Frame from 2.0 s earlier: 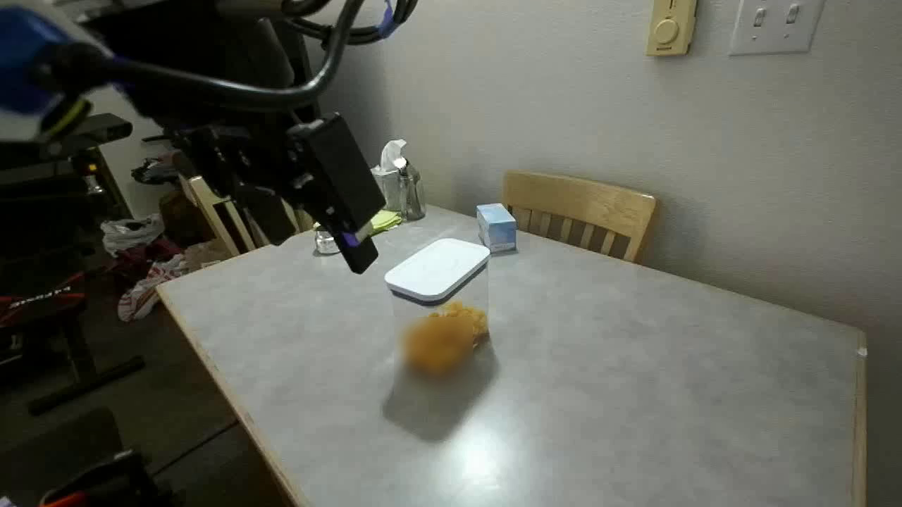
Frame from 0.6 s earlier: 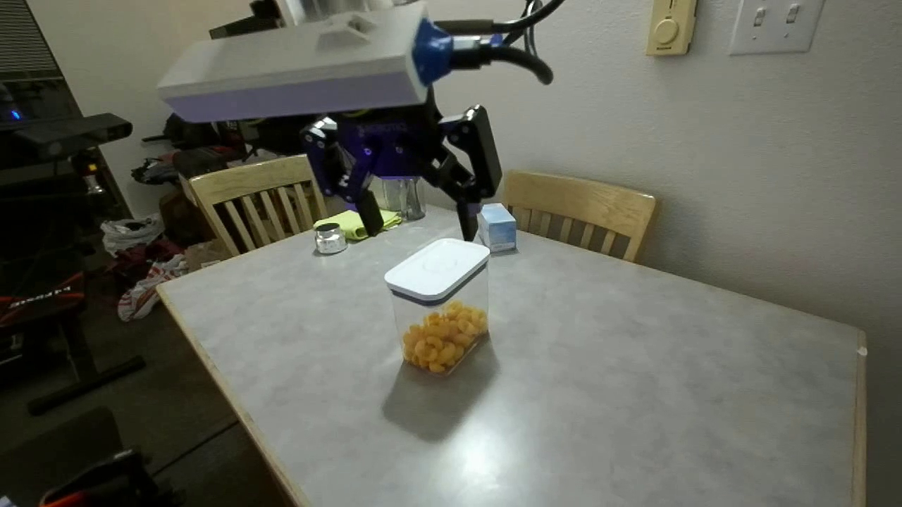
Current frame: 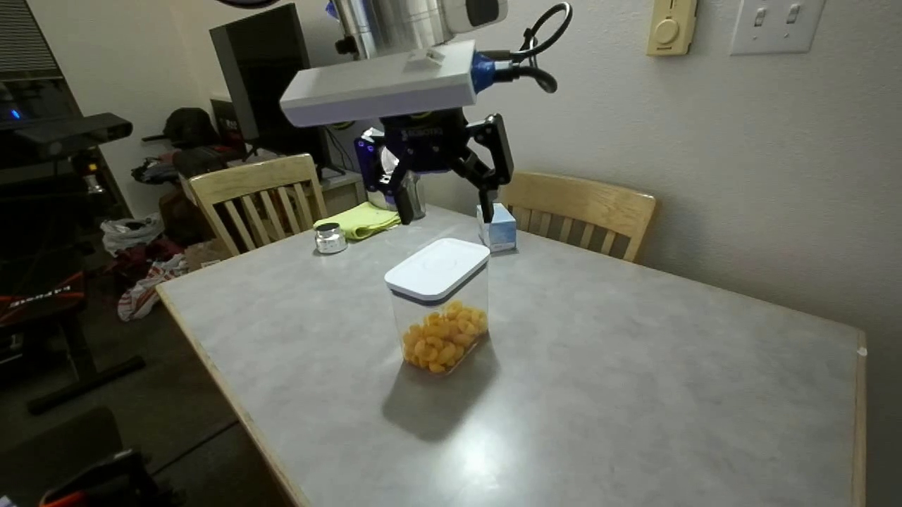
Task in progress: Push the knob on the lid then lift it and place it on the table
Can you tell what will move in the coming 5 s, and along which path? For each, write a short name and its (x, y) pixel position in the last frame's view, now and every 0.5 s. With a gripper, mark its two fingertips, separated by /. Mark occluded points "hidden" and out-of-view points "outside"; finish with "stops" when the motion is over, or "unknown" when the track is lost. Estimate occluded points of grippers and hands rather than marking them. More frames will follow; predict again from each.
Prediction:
gripper: (487, 218)/(412, 222) (493, 218)/(429, 226) (502, 216)/(442, 223) (508, 232)/(451, 235) (482, 236)/(433, 233) (455, 254)/(427, 250) (438, 255)/(437, 255) (437, 265)/(437, 264) (438, 265)/(437, 265) (438, 265)/(437, 264) (446, 249)/(428, 247)

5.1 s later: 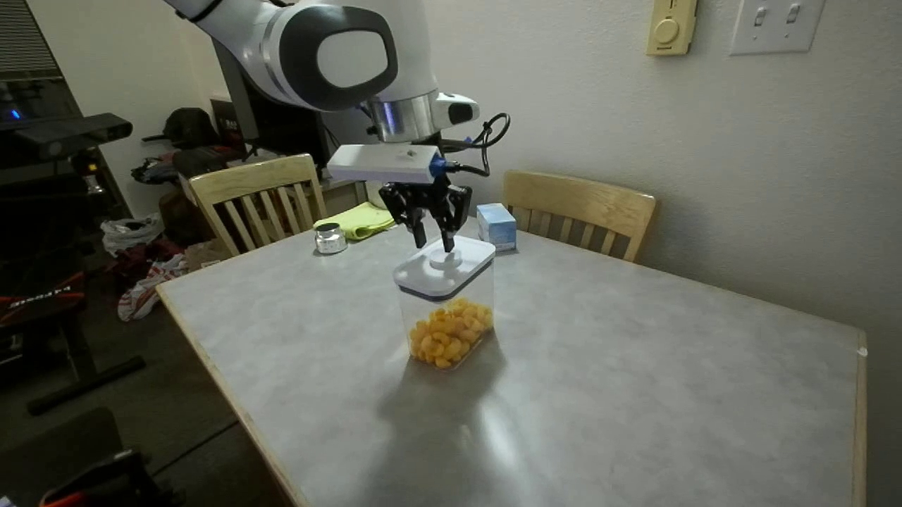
white lid with knob: (444, 266) (444, 266) (444, 266) (444, 266) (444, 266) (449, 269) (452, 265) (445, 252) (432, 234) (420, 215) (400, 218)
gripper: (449, 248)/(423, 245) (462, 244)/(413, 239) (471, 258)/(421, 251) (474, 262)/(426, 254) (478, 256)/(434, 249) (471, 259)/(443, 254) (471, 257)/(444, 252) (474, 237)/(447, 234) (464, 206)/(437, 205) (440, 200)/(414, 199) (416, 207)/(393, 205)

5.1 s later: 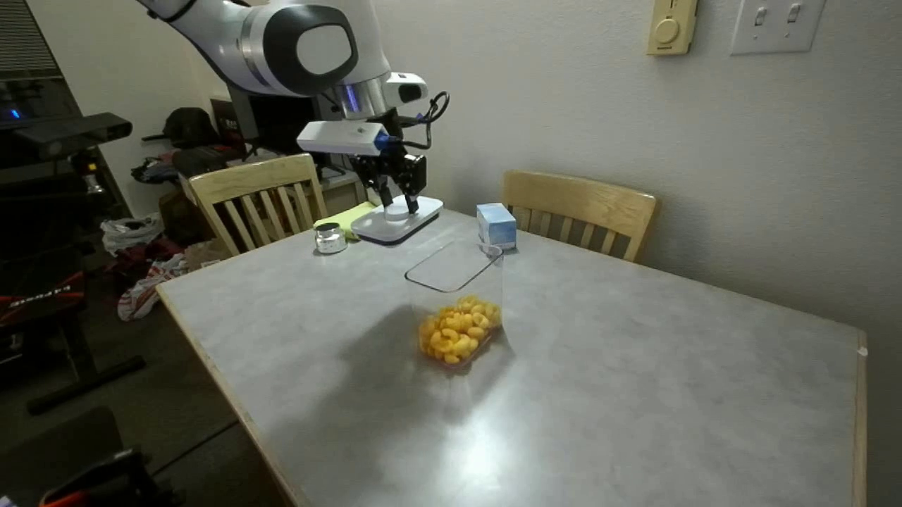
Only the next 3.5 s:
white lid with knob: (397, 220) (379, 252) (372, 288) (372, 298) stops
gripper: (413, 210)/(391, 207) (394, 241)/(372, 237) (386, 279)/(365, 274) (386, 293)/(366, 287) (394, 281)/(371, 276) (408, 241)/(371, 235) (409, 207)/(369, 203) (401, 189)/(357, 187)

